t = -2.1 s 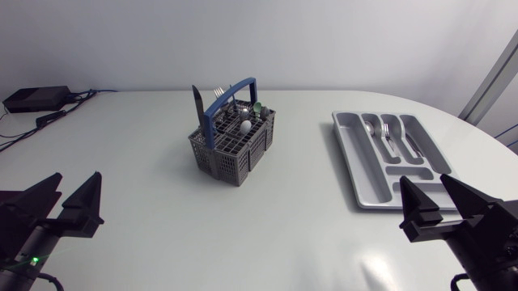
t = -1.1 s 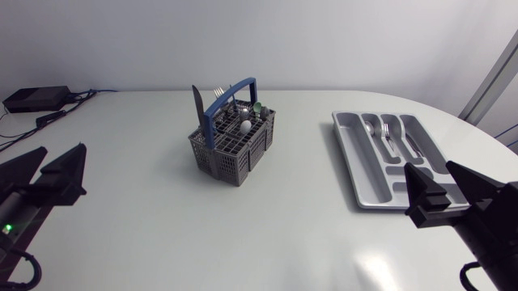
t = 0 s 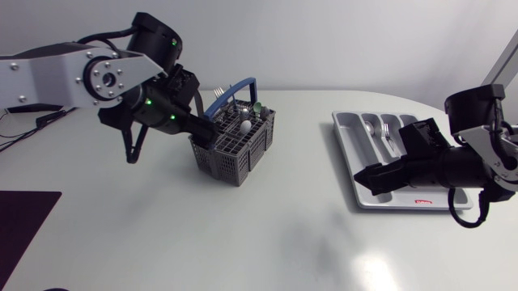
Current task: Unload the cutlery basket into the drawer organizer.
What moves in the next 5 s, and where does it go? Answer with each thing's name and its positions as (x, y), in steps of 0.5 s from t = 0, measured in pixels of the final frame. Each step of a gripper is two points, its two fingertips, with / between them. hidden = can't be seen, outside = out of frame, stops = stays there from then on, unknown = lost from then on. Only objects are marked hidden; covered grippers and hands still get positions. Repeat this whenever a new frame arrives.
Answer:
grey cutlery basket with blue handle: (232, 141) (232, 141) (231, 156) (229, 171) (228, 183) (228, 183) (230, 182) (238, 178) (249, 174) (264, 175) (264, 175)
small metal teaspoon: (264, 120) (264, 120) (265, 136) (266, 151) (266, 164) (266, 164) (268, 164) (274, 166) (283, 168) (296, 171) (296, 171)
white plastic spoon: (245, 133) (245, 133) (242, 150) (239, 167) (237, 181) (237, 181) (237, 180) (240, 178) (246, 174) (258, 174) (258, 174)
green plastic spoon: (257, 116) (257, 116) (258, 130) (260, 144) (261, 156) (261, 156) (263, 156) (271, 157) (283, 160) (298, 162) hidden
robot's left gripper: (183, 129)/(213, 144) (199, 128)/(218, 137) (207, 135)/(213, 138) (191, 167)/(196, 172) (173, 171)/(187, 188) (152, 199)/(161, 210) (173, 197)/(178, 203) (183, 176)/(189, 181) (198, 161)/(203, 166) (202, 159)/(212, 169) (181, 137)/(198, 154)
robot's right gripper: (352, 180)/(382, 172) (347, 183)/(374, 170) (347, 183)/(374, 170) (342, 182)/(369, 167) (333, 182)/(359, 165) (302, 159)/(319, 150) (281, 152)/(286, 150) (284, 162)/(289, 160) (296, 171)/(300, 169) (309, 157)/(319, 154) (300, 161)/(318, 157)

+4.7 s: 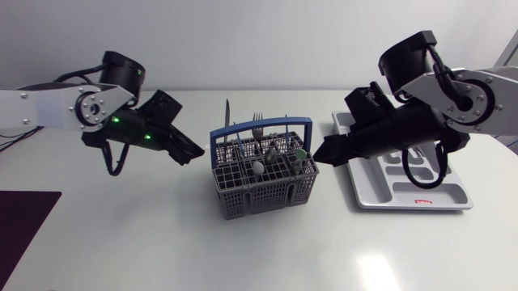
small metal teaspoon: (296, 171) (296, 171) (296, 171) (296, 171) (297, 168) (300, 161) (326, 150) (384, 143) (420, 171) (423, 183) (423, 196)
robot's left gripper: (192, 148)/(206, 160) (186, 141)/(203, 164) (203, 149)/(218, 180) (205, 154)/(219, 187) (206, 154)/(220, 188) (209, 156)/(223, 191) (212, 159)/(226, 194) (225, 158)/(237, 196) (234, 156)/(243, 196) (239, 158)/(246, 200) (245, 164)/(251, 207)
robot's right gripper: (312, 160)/(328, 157) (294, 165)/(312, 162) (289, 170)/(302, 168) (291, 168)/(296, 167) (292, 164)/(294, 164) (293, 151)/(295, 151) (308, 147)/(310, 146) (391, 134)/(393, 134) (416, 165)/(418, 164) (424, 177)/(426, 177) (418, 185)/(432, 184)

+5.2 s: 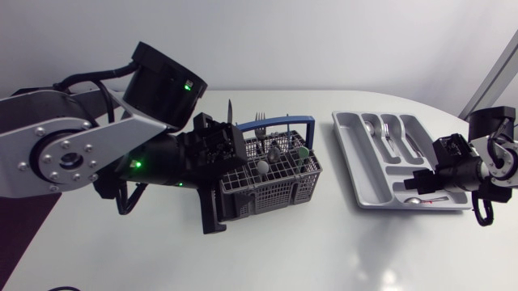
white plastic spoon: (262, 173) (262, 173) (262, 173) (262, 173) (262, 173) (263, 171) (263, 170) (264, 165) (270, 158) (370, 169) (415, 180)
robot's left gripper: (245, 165)/(251, 207) (234, 172)/(244, 212) (228, 180)/(241, 218) (226, 183)/(240, 219) (224, 181)/(238, 216) (224, 180)/(238, 214) (226, 179)/(240, 213) stops
robot's right gripper: (414, 184)/(434, 181) (351, 153)/(370, 145) (288, 172)/(305, 161) (268, 172)/(281, 163) (258, 170)/(268, 163) (261, 172)/(263, 170) (261, 166)/(262, 166) (265, 163)/(265, 163) (274, 159)/(274, 159) (387, 149)/(387, 149) (427, 178)/(427, 178)

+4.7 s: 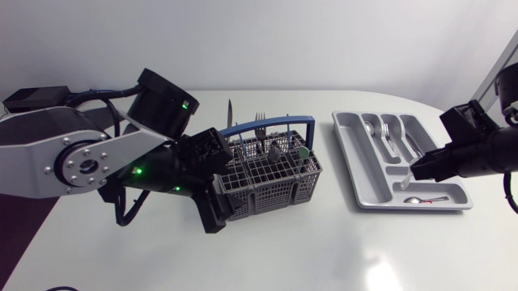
white plastic spoon: (410, 173) (419, 185) (428, 197) (428, 197) (428, 197) hidden hidden hidden hidden hidden hidden
robot's left gripper: (228, 179)/(242, 213) (232, 178)/(246, 214) (233, 180)/(247, 216) (233, 181)/(247, 217) (239, 172)/(253, 209) (283, 155)/(286, 199) (302, 139)/(294, 176) (305, 145)/(294, 172) (302, 152)/(296, 165) (305, 153)/(301, 162) (303, 154)/(301, 158)
robot's right gripper: (411, 171)/(411, 171) (432, 182)/(432, 182) (415, 188)/(426, 186) (383, 165)/(402, 160) (322, 160)/(339, 148) (334, 197)/(349, 182) (332, 200)/(347, 185) (330, 202)/(345, 187) (331, 205)/(345, 190) stops

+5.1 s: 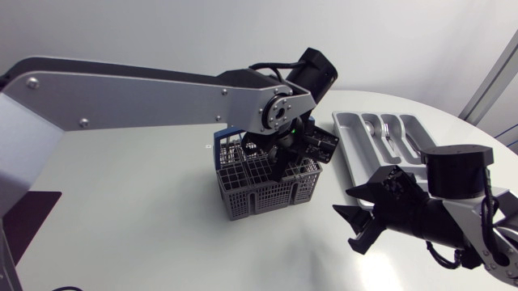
robot's left gripper: (303, 154)/(301, 158) (307, 144)/(306, 148) (309, 143)/(302, 159) (308, 144)/(301, 161) (303, 154)/(299, 161) (301, 155)/(300, 157) (301, 154)/(301, 155) (304, 143)/(304, 144) (303, 145)/(303, 146) (307, 133)/(306, 134) (314, 133)/(314, 134)

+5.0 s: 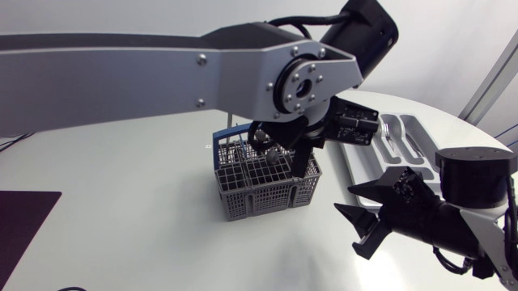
green plastic spoon: hidden hidden (317, 137) (323, 151) (324, 153) (323, 153) (322, 154) (320, 155) (334, 161) (364, 173) (398, 181)
robot's left gripper: (314, 133)/(314, 134) (312, 115)/(312, 116) (299, 115)/(300, 117) (305, 129)/(306, 131) (303, 132)/(304, 133) (299, 133)/(300, 134) (300, 135)/(301, 136) (298, 136)/(300, 137) (280, 99)/(303, 115) (256, 102)/(280, 124) (247, 112)/(268, 138)
robot's right gripper: (333, 207)/(348, 191) (336, 202)/(353, 185) (339, 186)/(358, 169) (321, 170)/(340, 152) (308, 155)/(323, 140) (310, 150)/(324, 136) (311, 149)/(320, 140) (314, 147)/(316, 145) (317, 162)/(319, 160) (357, 177)/(358, 175) (393, 182)/(394, 180)

